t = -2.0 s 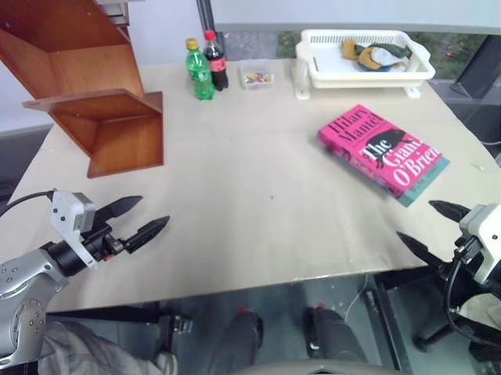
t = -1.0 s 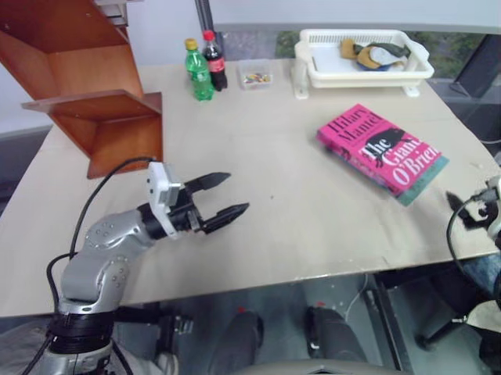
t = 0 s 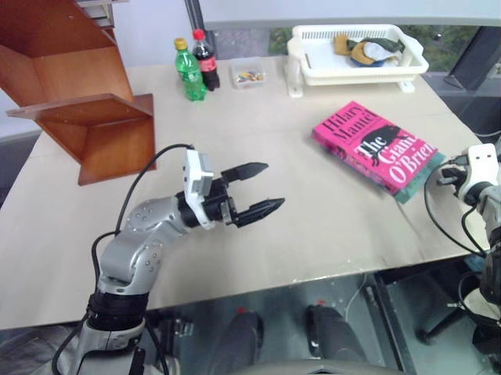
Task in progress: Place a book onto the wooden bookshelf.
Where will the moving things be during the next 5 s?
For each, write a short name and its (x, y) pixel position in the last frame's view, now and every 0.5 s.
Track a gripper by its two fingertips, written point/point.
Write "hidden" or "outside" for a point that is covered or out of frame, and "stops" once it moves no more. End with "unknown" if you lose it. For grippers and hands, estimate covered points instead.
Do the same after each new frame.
pink hardcover book: (373, 146) (355, 140) (358, 141) (351, 139) (349, 137) (338, 132) (335, 130) (339, 130) stops
teal hardcover book: (381, 156) (363, 150) (366, 151) (359, 149) (356, 148) (345, 144) (338, 141) stops
left gripper: (268, 165)/(285, 199) (266, 163)/(283, 197) (266, 162)/(283, 191) (271, 164)/(288, 192) (275, 160)/(293, 180) (283, 155)/(301, 163) (296, 148)/(311, 145) (303, 153)/(316, 145) (305, 157)/(312, 146) (306, 159)/(313, 148) (309, 161)/(318, 152)
right gripper: (441, 170)/(457, 158) (393, 180)/(419, 177) (369, 196)/(402, 190) (428, 165)/(452, 157) (413, 175)/(435, 165) (390, 200)/(416, 186) (359, 205)/(401, 179) (356, 206)/(397, 179) (360, 207)/(402, 181) stops

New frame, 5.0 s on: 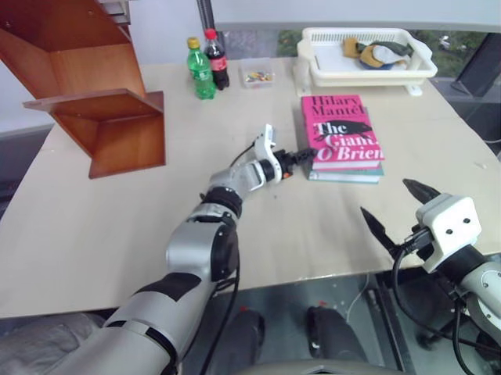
pink hardcover book: (342, 130) (341, 130) (336, 129) (332, 127) (327, 127) (325, 127) (326, 127) (326, 127) (326, 127) (327, 127) (329, 123)
left gripper: (309, 161)/(318, 152) (315, 158)/(328, 139) (300, 146)/(317, 138) (274, 141)/(291, 155) (270, 147)/(284, 166) (275, 147)/(286, 154) (287, 149)/(296, 140) (292, 152)/(300, 140) stops
right gripper: (360, 206)/(402, 180) (378, 187)/(421, 169) (398, 161)/(419, 153) (369, 159)/(380, 152) (360, 161)/(367, 155) (357, 180)/(374, 169) (364, 205)/(397, 183) (369, 206)/(404, 183) (374, 206)/(411, 184) stops

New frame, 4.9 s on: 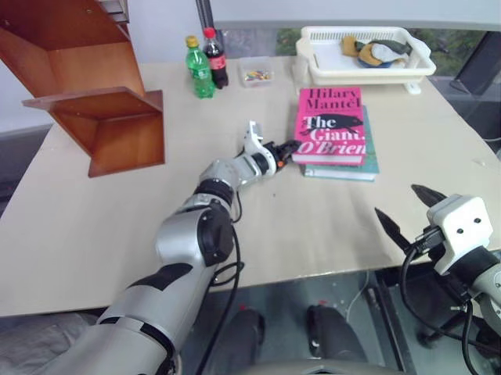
pink hardcover book: (330, 125) (323, 117) (243, 99) (162, 81) (86, 69) (80, 80) (81, 85) stops
left gripper: (298, 152)/(302, 143) (287, 147)/(292, 138) (200, 120)/(203, 107) (113, 92)/(114, 77) (26, 77)/(25, 62) (12, 91)/(8, 76) (7, 100)/(3, 81) (107, 116)/(123, 102) (173, 85)/(217, 84) (155, 78)/(201, 80) (185, 140)/(216, 150)
right gripper: (374, 207)/(411, 185) (366, 200)/(402, 176) (338, 187)/(369, 161) (311, 174)/(336, 146) (289, 164)/(310, 134) (289, 162)/(311, 132) (291, 162)/(312, 132) (299, 161)/(321, 131) (310, 158)/(334, 128) (319, 158)/(345, 130) (347, 186)/(376, 161)

